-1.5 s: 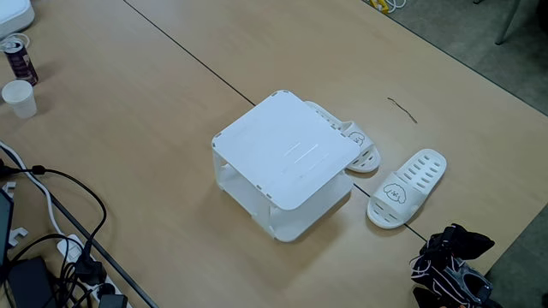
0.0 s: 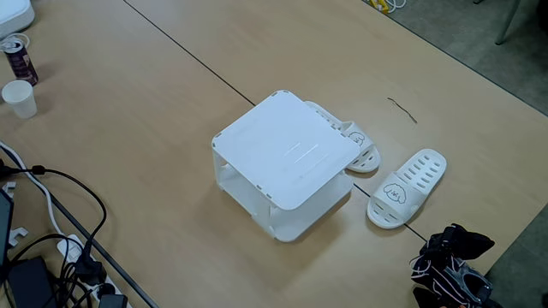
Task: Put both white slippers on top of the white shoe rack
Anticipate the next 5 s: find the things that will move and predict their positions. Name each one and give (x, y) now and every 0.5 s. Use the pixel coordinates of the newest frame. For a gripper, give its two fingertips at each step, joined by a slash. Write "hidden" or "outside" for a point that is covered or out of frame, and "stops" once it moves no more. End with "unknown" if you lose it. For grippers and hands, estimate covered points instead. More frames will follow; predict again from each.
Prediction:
white slipper with dog drawing: (342, 137) (342, 137) (342, 137) (342, 137) (342, 137) (342, 137) (342, 137) (342, 137) (342, 136) (349, 129) (379, 102)
gripper: (490, 237)/(489, 237) (471, 197)/(470, 196) (437, 111)/(434, 110) (396, 113)/(392, 121) (370, 149)/(368, 160) (363, 154)/(361, 166) (363, 143)/(361, 154) (369, 144)/(367, 155) (358, 141)/(356, 152) (360, 135)/(359, 136) (414, 104)/(414, 105)

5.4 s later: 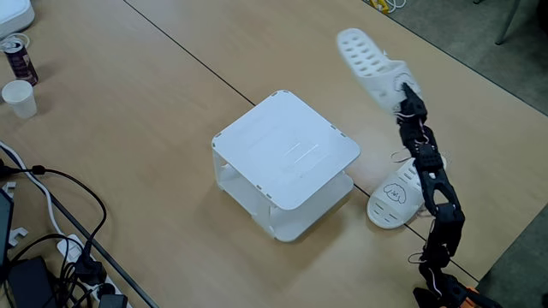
white slipper with dog drawing: (379, 74) (295, 113) (272, 146) (267, 153) (270, 150) (273, 148) (275, 149) (274, 148) (271, 151) (265, 158) (260, 166)
gripper: (403, 85)/(403, 86) (331, 117)/(331, 118) (309, 137)/(308, 138) (297, 142)/(297, 143) (302, 134)/(302, 135) (303, 132)/(301, 141) (308, 134)/(307, 144) (311, 130)/(309, 139) (309, 131)/(307, 140) (295, 150)/(293, 159) (288, 164)/(287, 173)

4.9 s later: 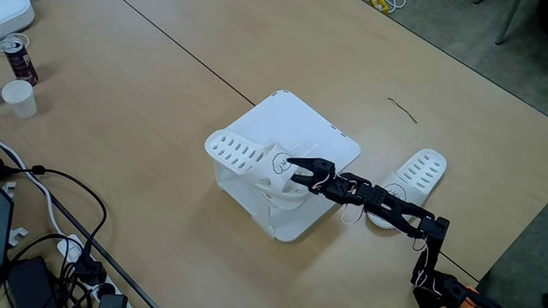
white slipper with dog drawing: (260, 165) (259, 167) (259, 168) (259, 168) (260, 165) (261, 163) (263, 162) (267, 159) (271, 156) (273, 159) (273, 163)
gripper: (288, 160)/(287, 169) (288, 168)/(288, 177) (288, 168)/(288, 177) (286, 163)/(285, 172) (286, 164)/(286, 165) (288, 162)/(288, 163) (289, 160)/(289, 162) (296, 152)/(296, 154) (301, 148)/(300, 149) (299, 154)/(298, 163) (293, 162)/(292, 172)

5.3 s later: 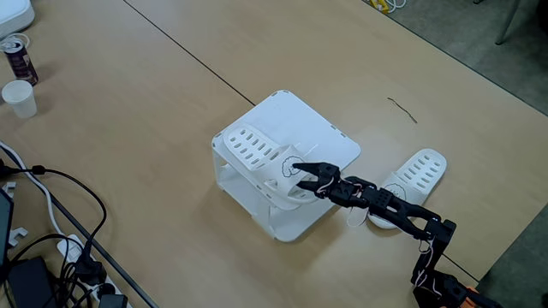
white slipper with dog drawing: (407, 189) (407, 189) (407, 189) (407, 189) (407, 189) (408, 188) (420, 179) stops
gripper: (293, 166)/(293, 176) (299, 166)/(298, 177) (333, 145)/(330, 155) (385, 161)/(382, 172) (376, 179)/(374, 190) (387, 184)/(385, 195) (422, 179)/(417, 189) (423, 182)/(418, 193) (424, 182)/(419, 192) (422, 186)/(418, 196) (423, 179)/(418, 188)

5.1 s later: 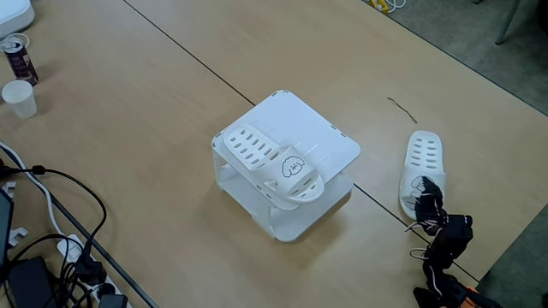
white slipper with dog drawing: (423, 176) (424, 170) (409, 136) (372, 110) (333, 109) (311, 113) (304, 122) (305, 129) (306, 136) stops
gripper: (425, 179)/(420, 188) (432, 179)/(430, 181) (421, 136)/(421, 137) (387, 114)/(387, 115) (352, 110)/(351, 111) (329, 122)/(329, 123) (328, 124)/(327, 126) (326, 132)/(323, 142) (329, 138)/(327, 148) (344, 144)/(341, 154) (341, 185)/(341, 185)

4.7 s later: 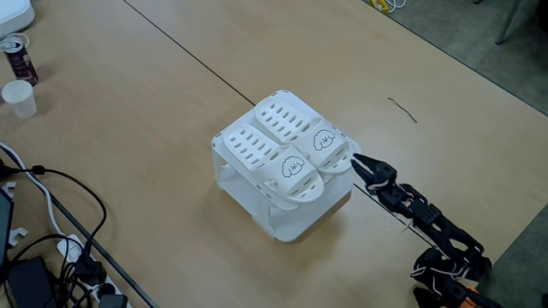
gripper: (354, 154)/(353, 157) (330, 202)/(330, 203) (316, 203)/(316, 204) (309, 201)/(309, 201) (317, 195)/(317, 196) (354, 155)/(354, 155) (360, 164)/(359, 165) (349, 168)/(349, 169) (348, 168)/(348, 168) (359, 173)/(359, 174) (391, 174)/(390, 174)

